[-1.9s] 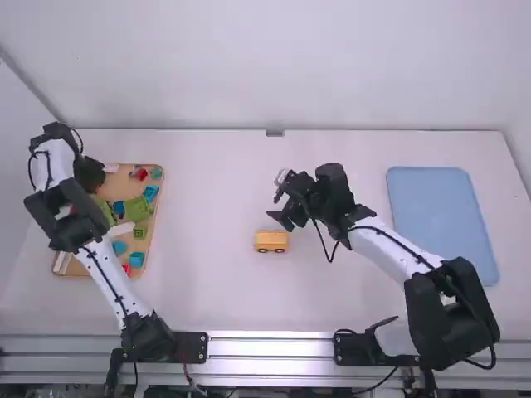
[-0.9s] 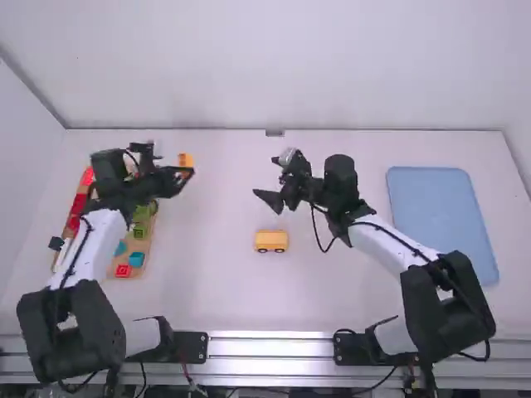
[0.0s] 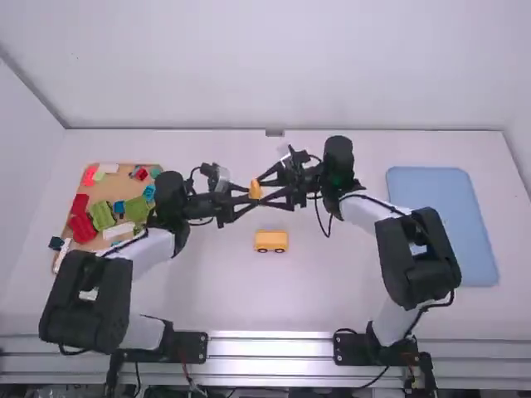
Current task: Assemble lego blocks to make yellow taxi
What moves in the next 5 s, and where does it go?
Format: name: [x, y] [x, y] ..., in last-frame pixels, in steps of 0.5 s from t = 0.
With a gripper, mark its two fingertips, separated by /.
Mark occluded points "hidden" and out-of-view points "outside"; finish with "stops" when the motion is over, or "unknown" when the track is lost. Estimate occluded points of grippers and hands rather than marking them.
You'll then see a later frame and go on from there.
yellow roof block: [256, 191] [256, 191] [251, 192] [259, 187] [269, 181] [250, 203] [235, 231] hidden hidden hidden [231, 236]
robot's left gripper: [256, 193]/[258, 201] [257, 193]/[259, 201] [254, 183]/[262, 210] [240, 195]/[257, 210] [210, 179]/[238, 191] [154, 197]/[193, 200] [128, 221]/[169, 215] [124, 224]/[165, 215] [124, 224]/[165, 215] [120, 226]/[161, 215] [133, 211]/[174, 207]
robot's right gripper: [260, 202]/[254, 184] [258, 195]/[255, 185] [251, 198]/[249, 189] [273, 170]/[277, 165] [271, 183]/[277, 178] [244, 202]/[248, 194] [229, 232]/[229, 223] [228, 238]/[228, 230] [226, 238]/[226, 227] [225, 245]/[227, 216] [228, 203]/[237, 171]

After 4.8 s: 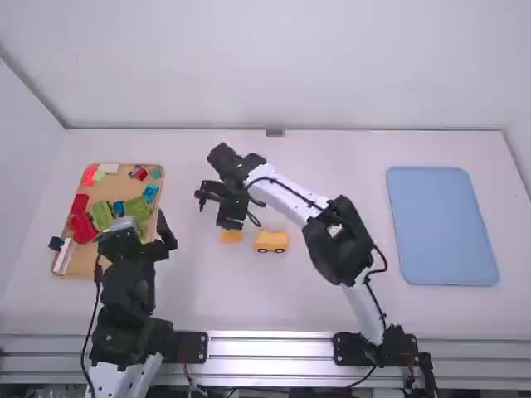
yellow roof block: [231, 236] [231, 236] [231, 236] [231, 236] [231, 236] [231, 236] [232, 236] [233, 233] [243, 232] [253, 232] [261, 233]
robot's left gripper: [119, 223]/[160, 212] [168, 188]/[205, 200] [222, 192]/[235, 222] [233, 218]/[234, 248] [227, 222]/[229, 249] [228, 227]/[230, 247] [228, 231]/[230, 242] [230, 231]/[231, 240] [240, 224]/[240, 234] [252, 228]/[252, 238] [257, 229]/[258, 239]
robot's right gripper: [226, 227]/[231, 197] [249, 203]/[264, 171] [279, 222]/[294, 191] [289, 227]/[301, 196] [282, 232]/[291, 198] [282, 232]/[291, 199] [282, 232]/[291, 198] [286, 238]/[295, 205] [277, 251]/[281, 218] [271, 250]/[273, 220] [272, 251]/[272, 229]

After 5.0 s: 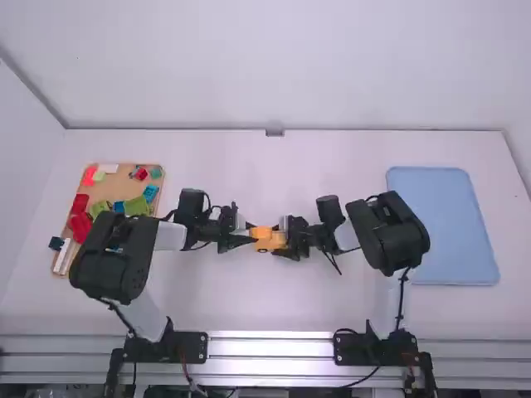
robot's left gripper: [257, 229]/[258, 239] [264, 234]/[264, 244] [262, 235]/[263, 245] [261, 235]/[262, 245] [259, 236]/[260, 245] [261, 238]/[262, 247] [261, 241]/[261, 250] [263, 240]/[263, 249] [264, 236]/[265, 245] [269, 230]/[270, 239] [247, 221]/[249, 230]
robot's right gripper: [272, 251]/[272, 229] [269, 258]/[269, 233] [270, 256]/[269, 235] [266, 256]/[266, 237] [267, 255]/[266, 237] [267, 255]/[267, 236] [267, 256]/[267, 237] [268, 255]/[268, 236] [270, 251]/[270, 232] [268, 244]/[269, 226] [267, 241]/[268, 223]

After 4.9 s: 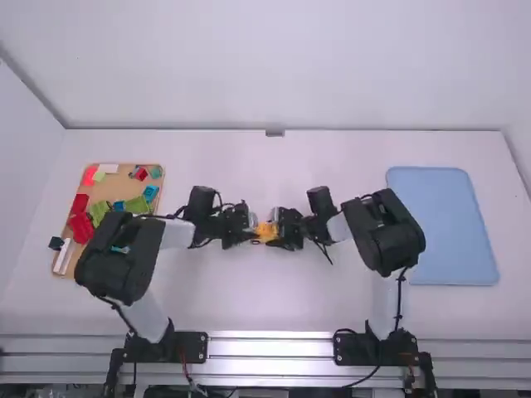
robot's left gripper: [255, 225]/[257, 234] [248, 225]/[249, 234] [259, 232]/[260, 241] [261, 229]/[261, 238] [261, 226]/[261, 235] [265, 230]/[265, 239] [260, 226]/[260, 236] [262, 227]/[262, 236] stops

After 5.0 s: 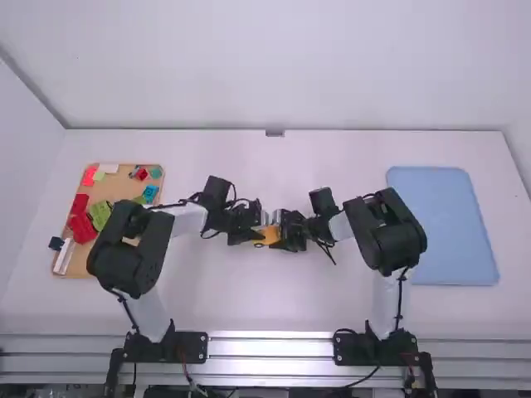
yellow wheeled car base: [270, 235] [267, 235] [269, 227] [361, 199] [419, 191] [424, 216] hidden hidden hidden hidden [424, 224]
yellow roof block: [266, 231] [265, 231] [266, 222] [359, 195] [418, 188] [427, 214] hidden hidden hidden hidden [431, 221]
robot's left gripper: [264, 228]/[264, 237] [261, 223]/[262, 237] [207, 181]/[223, 205] [175, 177]/[204, 183] [164, 180]/[195, 179] [176, 180]/[208, 183] [173, 172]/[209, 175] [155, 166]/[194, 167] [146, 176]/[175, 177] [159, 212]/[173, 212] [171, 229]/[174, 229]
robot's right gripper: [270, 244]/[270, 227] [269, 244]/[269, 227] [271, 235]/[274, 219] [347, 183]/[364, 173] [423, 200]/[443, 206] [414, 216]/[446, 228] [405, 195]/[442, 202] [362, 178]/[401, 172] [376, 177]/[406, 177] [385, 196]/[400, 197] [382, 222]/[384, 222]

